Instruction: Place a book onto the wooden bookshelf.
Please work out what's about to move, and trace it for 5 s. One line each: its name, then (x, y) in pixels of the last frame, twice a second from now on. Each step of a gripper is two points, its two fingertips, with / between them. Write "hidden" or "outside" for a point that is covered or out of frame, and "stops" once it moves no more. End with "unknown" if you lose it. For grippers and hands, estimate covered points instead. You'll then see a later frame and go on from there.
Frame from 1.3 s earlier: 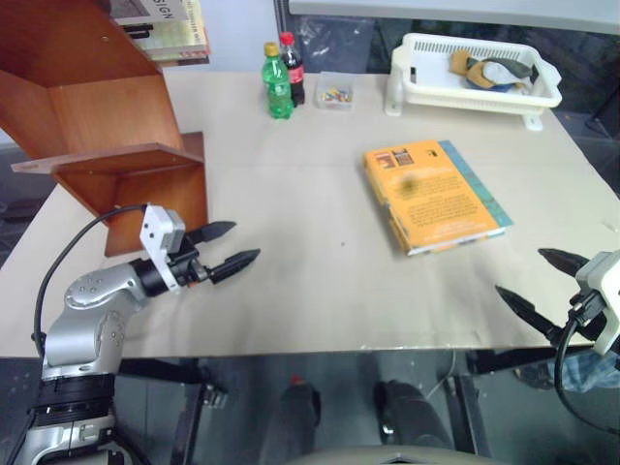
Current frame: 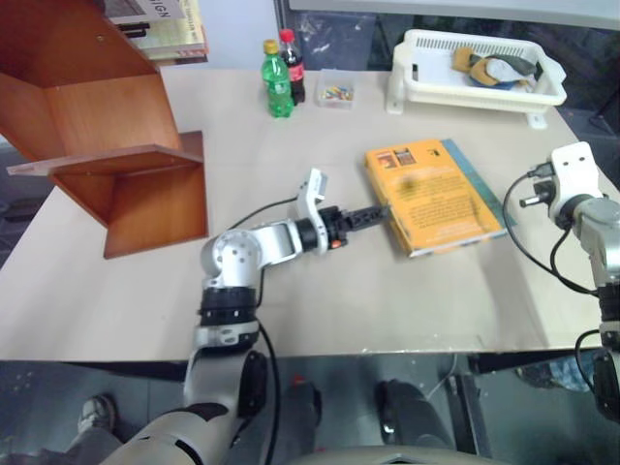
orange book: (427, 194) (411, 192) (394, 190) (385, 189) (384, 189) (387, 189) (384, 188) (384, 187) (384, 188) (378, 186) (385, 186)
teal book: (436, 195) (422, 194) (407, 194) (400, 194) (401, 195) (404, 195) (402, 195) (402, 192) (404, 193) (393, 192) (397, 192)
left gripper: (385, 213)/(390, 209) (371, 211)/(381, 205) (341, 212)/(357, 199) (323, 214)/(341, 195) (315, 208)/(330, 196) (291, 214)/(291, 234) (280, 219)/(273, 255) (270, 225)/(268, 262) (274, 204)/(286, 222) (318, 203)/(333, 190) (344, 205)/(359, 186)
right gripper: (556, 186)/(539, 192) (506, 194)/(492, 202) (473, 200)/(460, 207) (474, 211)/(453, 226) (493, 232)/(454, 265) (505, 237)/(463, 266) (500, 203)/(474, 218) (472, 180)/(458, 188) (471, 195)/(459, 202) (465, 230)/(435, 271) (477, 220)/(433, 271)

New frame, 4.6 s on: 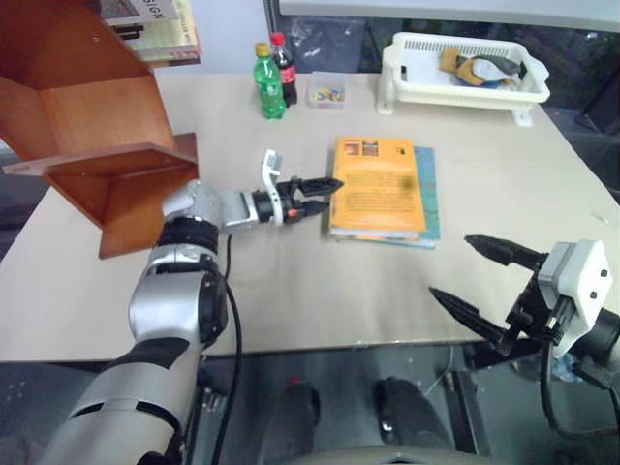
orange book: (377, 186) (387, 186) (391, 185) (366, 158) (323, 115) (202, 110) (101, 127) stops
left gripper: (329, 204)/(344, 184) (348, 205)/(362, 187) (353, 201)/(365, 189) (327, 179)/(335, 170) (296, 119)/(299, 127) (201, 98)/(201, 119) (117, 111)/(117, 135) (84, 101)/(101, 148) (153, 116)/(169, 143) (247, 138)/(258, 145) (271, 153)/(294, 165)
right gripper: (464, 238)/(429, 288) (480, 216)/(434, 266) (484, 220)/(433, 269) (473, 204)/(425, 254) (453, 189)/(416, 238) (427, 176)/(400, 225) (409, 173)/(385, 223) (408, 175)/(384, 225) (419, 173)/(395, 225) (436, 179)/(410, 228) (453, 193)/(423, 235)

